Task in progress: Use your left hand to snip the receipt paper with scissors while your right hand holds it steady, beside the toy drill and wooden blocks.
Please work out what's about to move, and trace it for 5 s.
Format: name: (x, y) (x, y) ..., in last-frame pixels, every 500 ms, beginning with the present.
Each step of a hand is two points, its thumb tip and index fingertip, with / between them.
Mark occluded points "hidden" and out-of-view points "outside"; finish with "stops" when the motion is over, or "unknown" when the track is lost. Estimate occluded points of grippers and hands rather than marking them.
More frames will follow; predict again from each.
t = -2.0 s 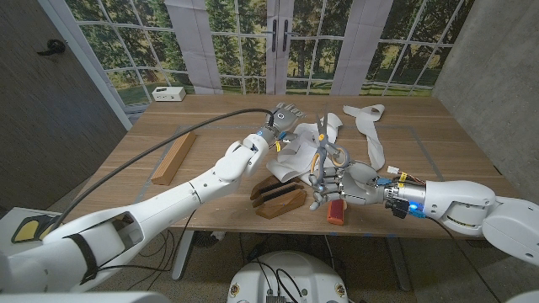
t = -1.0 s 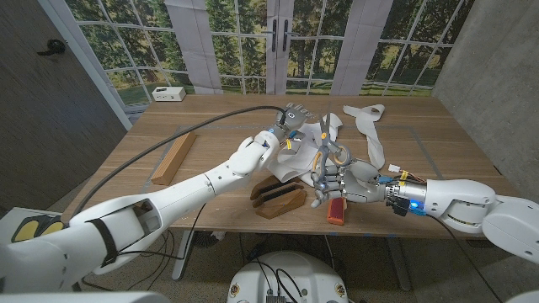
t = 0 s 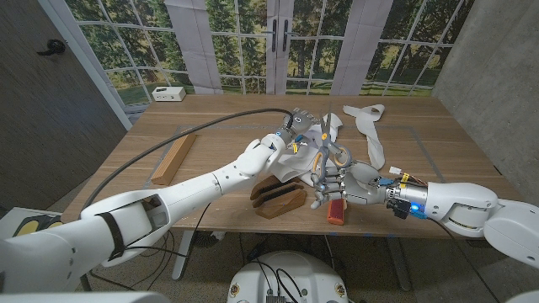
left robot hand: (310, 139)/(319, 121) (311, 140)/(320, 124) (312, 141)/(320, 127) (314, 141)/(320, 130) (315, 141)/(319, 134) (316, 141)/(319, 136) (314, 140)/(317, 135) (311, 134)/(315, 129) (309, 126)/(314, 121) (307, 119)/(312, 114) (299, 114)/(305, 111)

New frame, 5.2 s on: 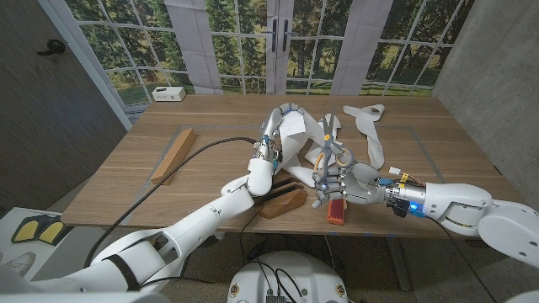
grey and orange scissors: (330, 150) (328, 151) (327, 152) (326, 152) (324, 153) (323, 154) (323, 155) (324, 156) (324, 157) stops
left robot hand: (296, 113)/(302, 110) (289, 109)/(296, 107) (287, 106)/(295, 103) (286, 103)/(294, 99) (284, 102)/(292, 97) (282, 100)/(290, 95) stops
right robot hand: (340, 155)/(315, 176) (339, 157)/(314, 177) (337, 157)/(312, 178) (335, 157)/(310, 179) (333, 158)/(309, 179) (332, 158)/(308, 180) (333, 159)/(308, 181) (333, 161)/(309, 183) (333, 163)/(309, 184) stops

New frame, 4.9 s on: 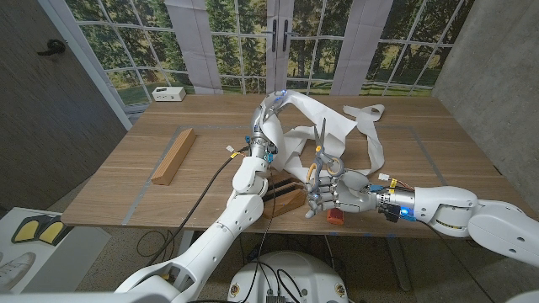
left robot hand: (280, 98)/(287, 93) (281, 97)/(288, 92) (282, 97)/(289, 92) (283, 98)/(290, 93) (285, 99)/(292, 94) (291, 100)/(299, 95) (299, 101)/(307, 96) (304, 102)/(312, 96) stops

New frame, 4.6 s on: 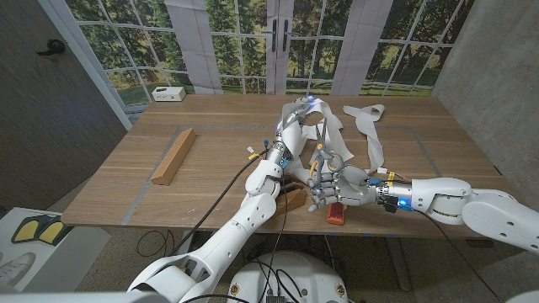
grey and orange scissors: (323, 157) (324, 155) (324, 153) (325, 151) (326, 149) stops
left robot hand: (307, 104)/(314, 98) (305, 105)/(312, 100) (303, 107)/(310, 102) (301, 109)/(308, 103) (300, 109)/(307, 103) (299, 109)/(306, 103) (298, 110)/(306, 104) (298, 111)/(305, 105) (297, 112)/(304, 106) stops

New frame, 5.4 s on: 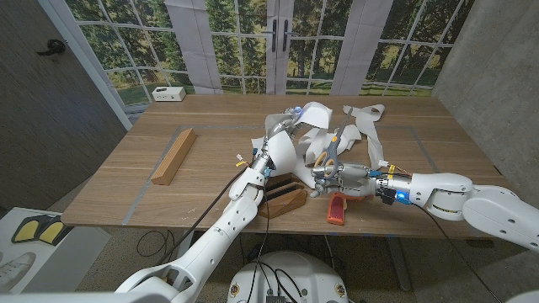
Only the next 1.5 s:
left robot hand: (295, 115)/(302, 109) (290, 115)/(297, 109) (283, 114)/(290, 108) (280, 113)/(287, 107)

